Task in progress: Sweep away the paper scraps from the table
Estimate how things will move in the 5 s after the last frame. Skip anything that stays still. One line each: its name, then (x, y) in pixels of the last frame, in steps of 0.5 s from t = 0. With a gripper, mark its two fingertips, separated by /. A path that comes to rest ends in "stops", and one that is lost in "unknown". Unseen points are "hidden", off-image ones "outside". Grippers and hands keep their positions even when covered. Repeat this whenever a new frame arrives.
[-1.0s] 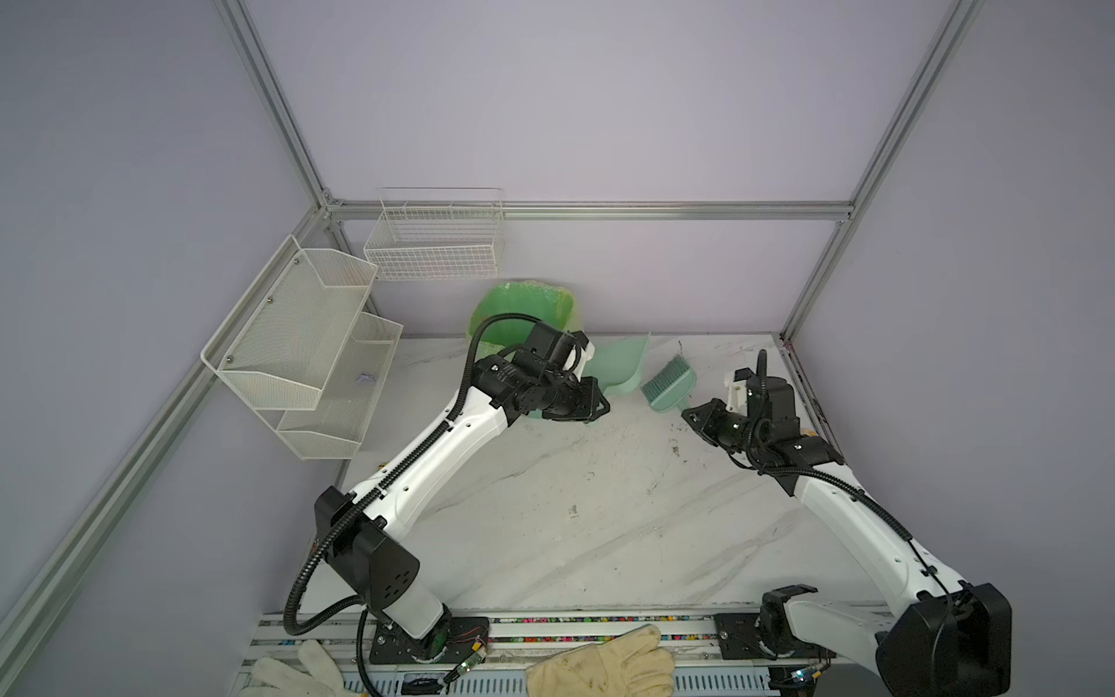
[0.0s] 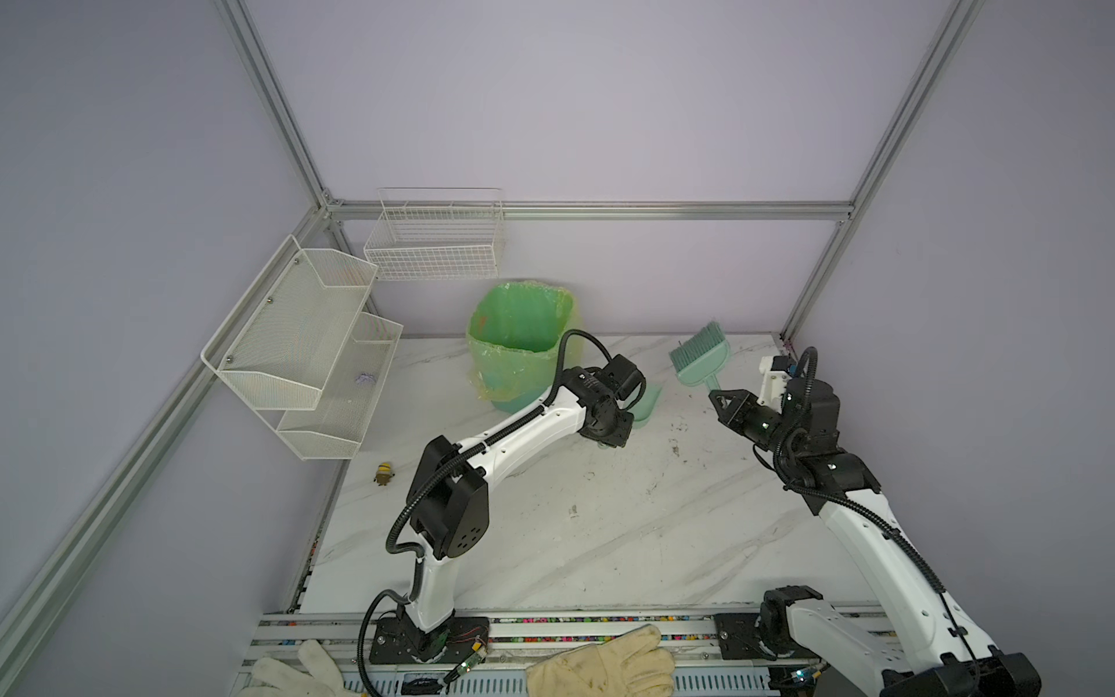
green hand brush: (702, 357) (676, 378) (665, 392) (649, 403) (643, 410) stops
robot's left gripper: (607, 433)/(617, 436) (603, 433)/(611, 437) (608, 433)/(616, 437) (610, 435)/(618, 439) (611, 440)/(619, 444) (607, 432)/(621, 440) (596, 421)/(626, 435) (579, 411)/(624, 426) (515, 438)/(564, 443) (431, 456)/(479, 444) (413, 446)/(459, 434)
robot's right gripper: (711, 394)/(714, 396) (688, 411)/(690, 413) (677, 422)/(679, 424) (661, 429)/(663, 432) (656, 439)/(658, 441) (657, 433)/(664, 440) (664, 430)/(678, 442) (674, 414)/(697, 432) (682, 398)/(711, 419) (710, 384)/(742, 407) (735, 395)/(769, 421)

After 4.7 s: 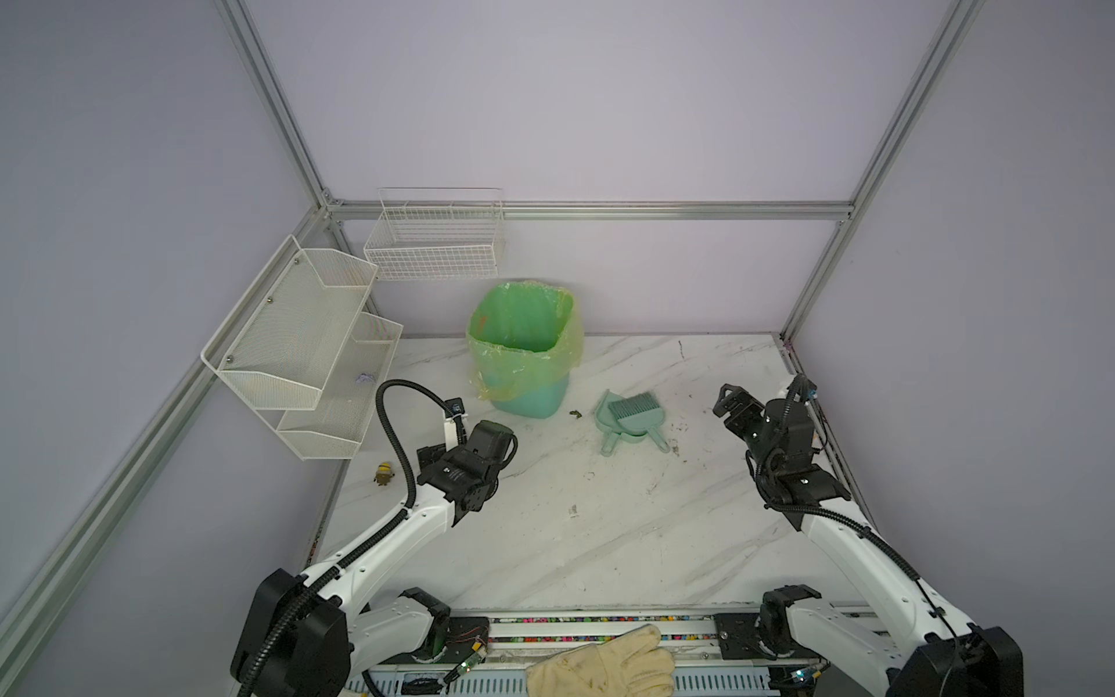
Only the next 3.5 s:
robot's right gripper: (725, 387)/(758, 412) (737, 400)/(771, 426) (747, 401)/(784, 429) (761, 398)/(800, 426) (743, 402)/(782, 424) (723, 396)/(764, 409) stops

